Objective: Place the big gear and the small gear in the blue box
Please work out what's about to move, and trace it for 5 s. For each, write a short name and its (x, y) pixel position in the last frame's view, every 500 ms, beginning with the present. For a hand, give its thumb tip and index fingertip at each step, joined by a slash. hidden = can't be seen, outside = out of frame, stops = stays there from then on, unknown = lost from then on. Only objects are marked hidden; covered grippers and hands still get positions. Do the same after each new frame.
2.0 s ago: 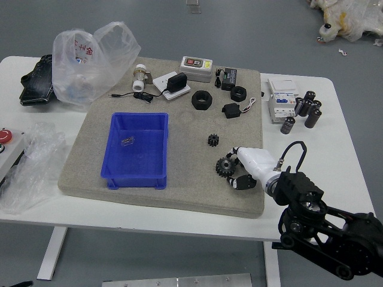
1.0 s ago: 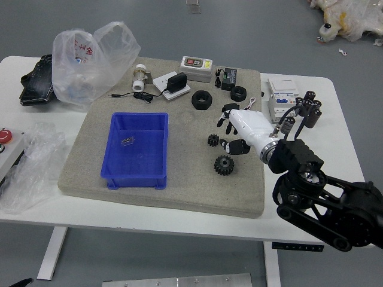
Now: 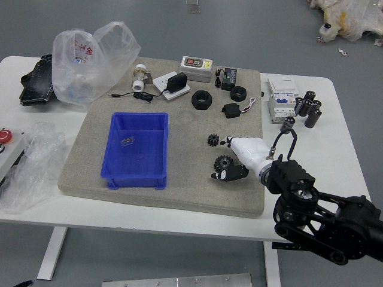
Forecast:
big black gear: (224, 165) (224, 164) (223, 157) (184, 127) (139, 128) (129, 149) (139, 153) (139, 163) stops
right robot hand: (211, 176)/(220, 143) (218, 170)/(220, 153) (217, 164)/(218, 147) (179, 136)/(179, 117) (135, 138)/(132, 118) (129, 160)/(122, 141) (138, 162)/(133, 143) (143, 166)/(137, 147) (158, 124)/(157, 100) (199, 125)/(204, 102) (211, 145)/(213, 126)

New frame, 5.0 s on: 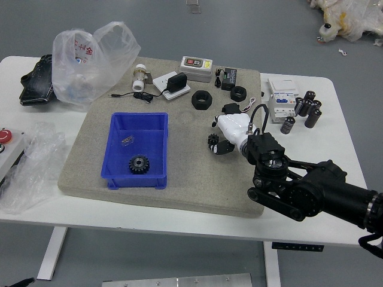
small black gear: (213, 140) (215, 138) (194, 122) (160, 122) (137, 139) (136, 151) (139, 157) (138, 158) (144, 159) stops
right robot hand: (211, 145)/(213, 126) (215, 144)/(214, 132) (195, 128)/(192, 116) (163, 128)/(157, 116) (141, 146)/(132, 134) (143, 163)/(131, 147) (145, 168)/(135, 152) (144, 169)/(134, 153) (139, 167)/(132, 148) (135, 153)/(126, 125) (146, 108)/(142, 80)

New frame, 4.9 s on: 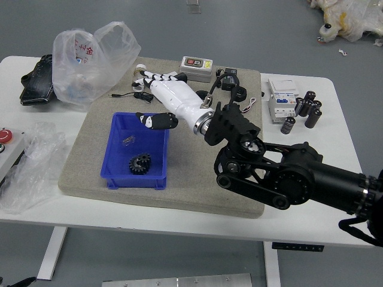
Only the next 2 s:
right robot hand: (136, 114)/(132, 85) (185, 86)/(185, 63) (228, 69)/(231, 51) (261, 70)/(263, 55) (270, 75)/(272, 62)
left robot hand: (20, 286)/(36, 278) (21, 286)/(36, 275) (20, 286)/(35, 272) (19, 286)/(33, 269) (20, 286)/(35, 268)

